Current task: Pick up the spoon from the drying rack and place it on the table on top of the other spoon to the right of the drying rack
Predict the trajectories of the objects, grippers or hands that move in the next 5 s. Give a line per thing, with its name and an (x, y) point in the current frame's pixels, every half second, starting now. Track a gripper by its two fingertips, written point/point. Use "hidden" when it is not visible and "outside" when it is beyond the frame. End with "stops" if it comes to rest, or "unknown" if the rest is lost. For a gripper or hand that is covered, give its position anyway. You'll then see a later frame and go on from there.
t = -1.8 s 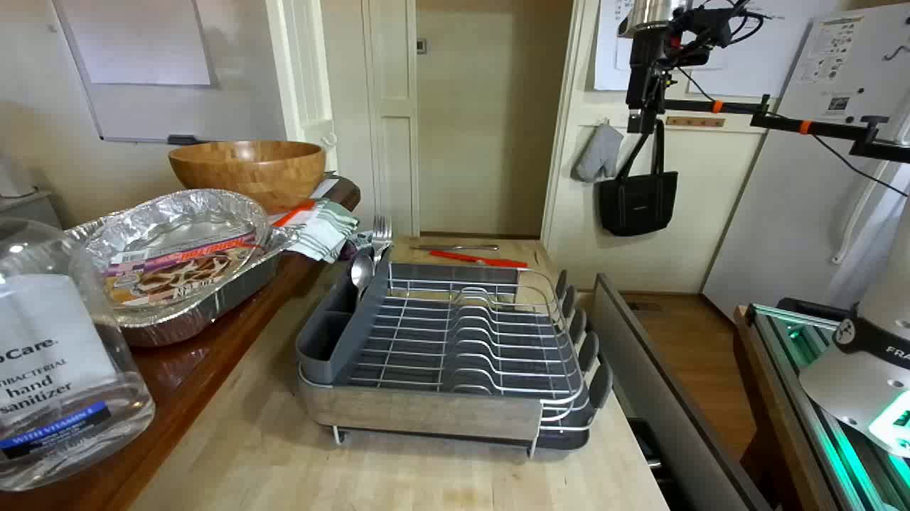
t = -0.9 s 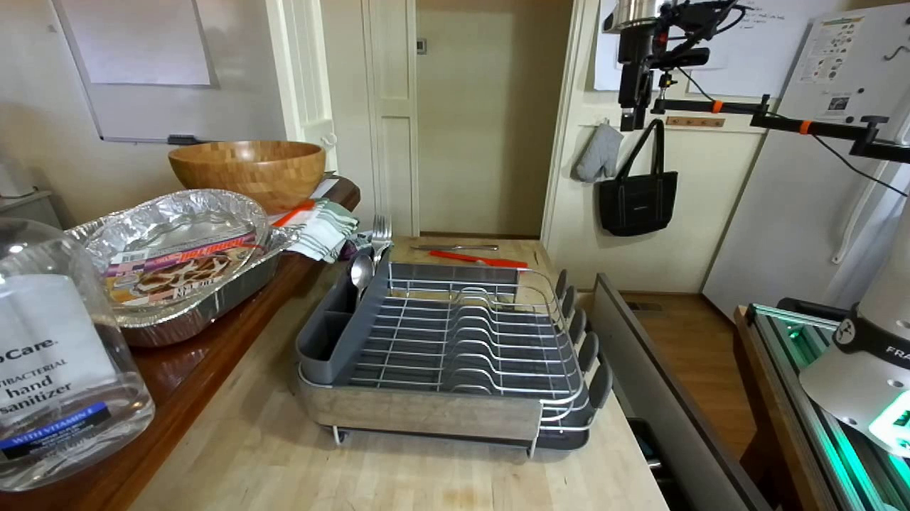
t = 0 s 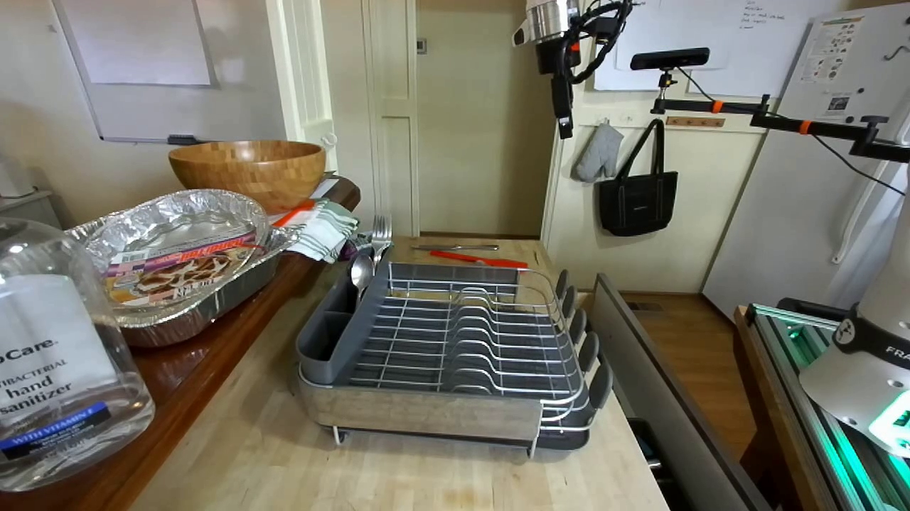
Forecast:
gripper: (569, 130)/(568, 138) (555, 127)/(554, 137) (485, 123)/(485, 139) (468, 129)/(469, 143) (468, 128)/(468, 142) (447, 143)/(439, 153) (424, 181)/(414, 188) (421, 182)/(411, 189) (406, 221)/(397, 231) (380, 241)/(372, 254) (366, 256)/(360, 270)

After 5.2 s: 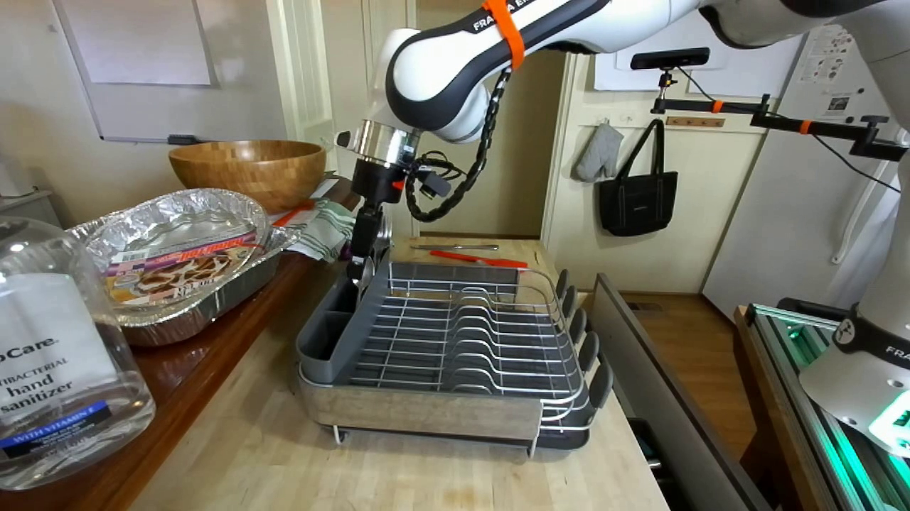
metal spoon: (361, 295) (360, 295) (359, 292) (359, 279) (361, 258) (377, 233) (398, 214) (430, 191) (468, 186) (497, 195) (523, 191)
gripper: (360, 265)/(356, 276) (355, 278)/(354, 281) (357, 270)/(357, 272) (356, 259)/(356, 260) (359, 232)/(359, 233) (373, 207)/(373, 207) (393, 190)/(393, 190) (424, 169)/(425, 169) (462, 164)/(462, 165) (488, 175)/(488, 176) (516, 170)/(515, 170)

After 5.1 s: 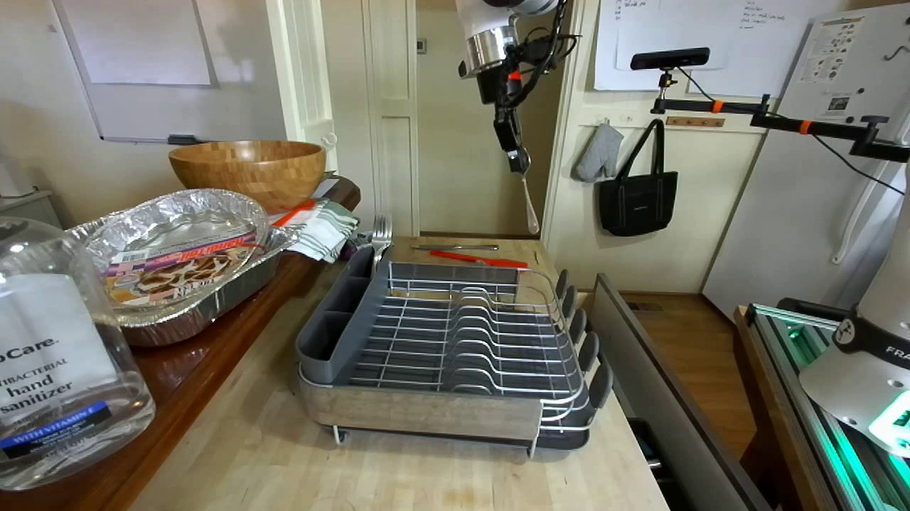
metal spoon: (526, 190) (544, 198) (553, 209) (549, 224) (535, 235) (525, 245) (516, 252) (507, 253) (502, 253) (498, 255) (497, 261)
gripper: (519, 170)/(518, 171) (537, 179)/(536, 180) (550, 189)/(549, 190) (543, 207)/(542, 208) (529, 217)/(529, 219) (519, 228)/(518, 229) (510, 235)/(509, 237) (500, 235)/(499, 236) (494, 235)/(493, 237) (488, 237)/(487, 239) (482, 247)/(482, 249)

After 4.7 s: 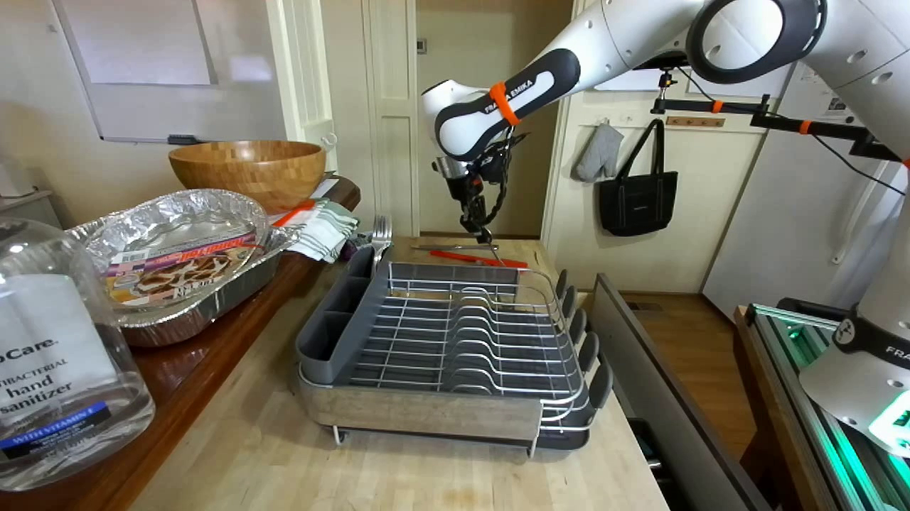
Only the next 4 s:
metal spoon: (496, 257) (497, 265) (498, 274) (500, 280) (500, 284) stops
gripper: (484, 240)/(484, 241) (482, 256)/(481, 258) (483, 270)/(483, 272) (484, 276)/(484, 278) (485, 276)/(484, 282) (479, 263)/(475, 279) (454, 234)/(445, 254) (441, 213)/(427, 231) (440, 195)/(422, 210)

